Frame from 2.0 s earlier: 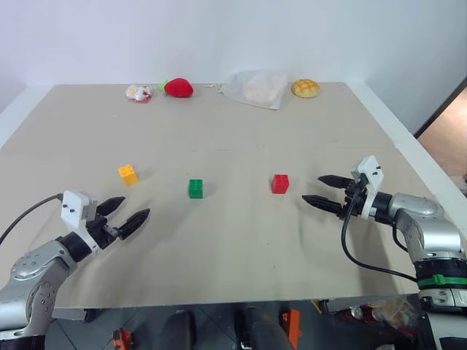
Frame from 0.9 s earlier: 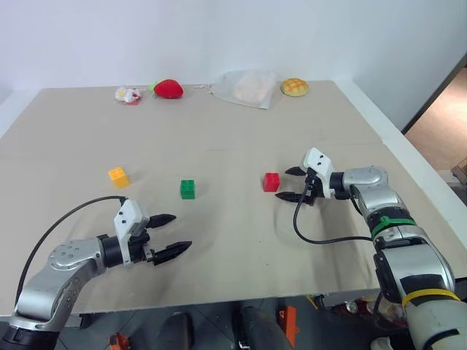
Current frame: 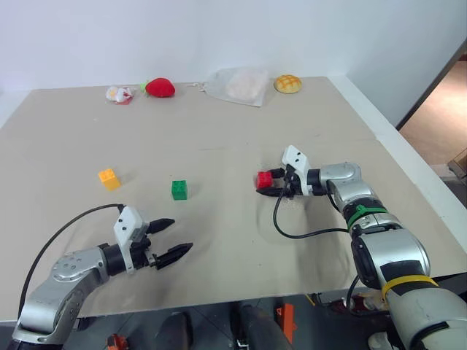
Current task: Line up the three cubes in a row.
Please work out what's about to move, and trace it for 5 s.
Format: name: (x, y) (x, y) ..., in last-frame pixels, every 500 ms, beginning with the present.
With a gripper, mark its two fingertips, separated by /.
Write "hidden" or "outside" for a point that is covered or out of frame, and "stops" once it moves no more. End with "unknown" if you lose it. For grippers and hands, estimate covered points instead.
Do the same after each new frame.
red cube: (264, 180) (268, 193) (264, 205) (262, 210) (260, 214) (265, 220) (267, 219) (267, 219) (269, 219) (271, 219) (273, 219)
green cube: (180, 190) (180, 190) (177, 190) (176, 189) (174, 188) (176, 191) (180, 190) (184, 190) (213, 211) (225, 217) (228, 216)
left gripper: (175, 220)/(193, 244) (163, 224)/(180, 245) (153, 232)/(171, 253) (149, 227)/(167, 248) (145, 222)/(163, 242) (147, 195)/(166, 212) (171, 185)/(184, 202) (184, 190)/(190, 198) (212, 209)/(217, 221) (223, 213)/(228, 227) (225, 212)/(231, 226)
right gripper: (266, 173)/(256, 190) (269, 188)/(261, 203) (265, 198)/(258, 216) (259, 195)/(258, 217) (253, 192)/(257, 219) (260, 140)/(260, 172) (254, 142)/(251, 172) (257, 139)/(252, 170) (257, 139)/(252, 170) (261, 145)/(256, 174) (285, 182)/(282, 210)

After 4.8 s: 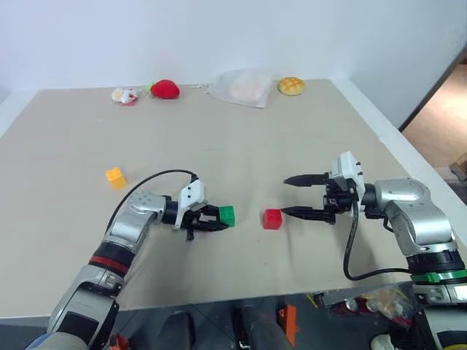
red cube: (272, 219) (274, 219) (265, 217) (256, 214) (249, 214) (251, 216) stops
green cube: (226, 216) (230, 216) (223, 217) (216, 218) (210, 220) (212, 221) stops
yellow cube: (116, 178) (119, 177) (109, 181) (99, 184) (89, 188) (91, 187) (93, 187) (95, 186) (99, 185) (102, 183) (148, 190)
left gripper: (224, 212)/(229, 226) (228, 212)/(233, 226) (205, 211)/(211, 229) (183, 210)/(189, 233) (145, 211)/(157, 230) (115, 203)/(135, 214) (85, 195)/(112, 198) (81, 191)/(110, 191) (86, 186)/(116, 187) (92, 185)/(115, 184) (142, 189)/(154, 198)
right gripper: (283, 182)/(280, 210) (287, 182)/(284, 211) (285, 179)/(281, 207) (283, 175)/(278, 204) (274, 169)/(271, 198) (261, 165)/(259, 196) (248, 162)/(248, 194) (240, 159)/(240, 191) (232, 151)/(231, 183) (227, 146)/(225, 179) (238, 153)/(236, 185)

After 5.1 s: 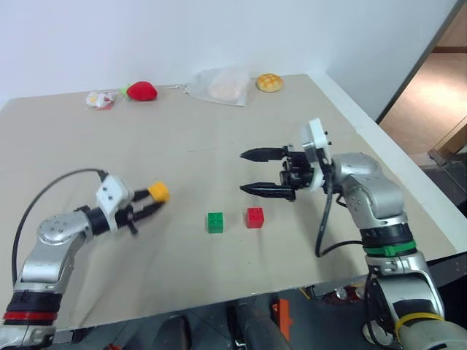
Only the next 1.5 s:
yellow cube: (159, 192) (182, 216) (180, 224) (175, 225)
left gripper: (154, 190)/(164, 202) (178, 212)/(185, 226) (177, 219)/(184, 234) (159, 214)/(168, 239)
right gripper: (240, 155)/(239, 187) (252, 158)/(250, 189) stops

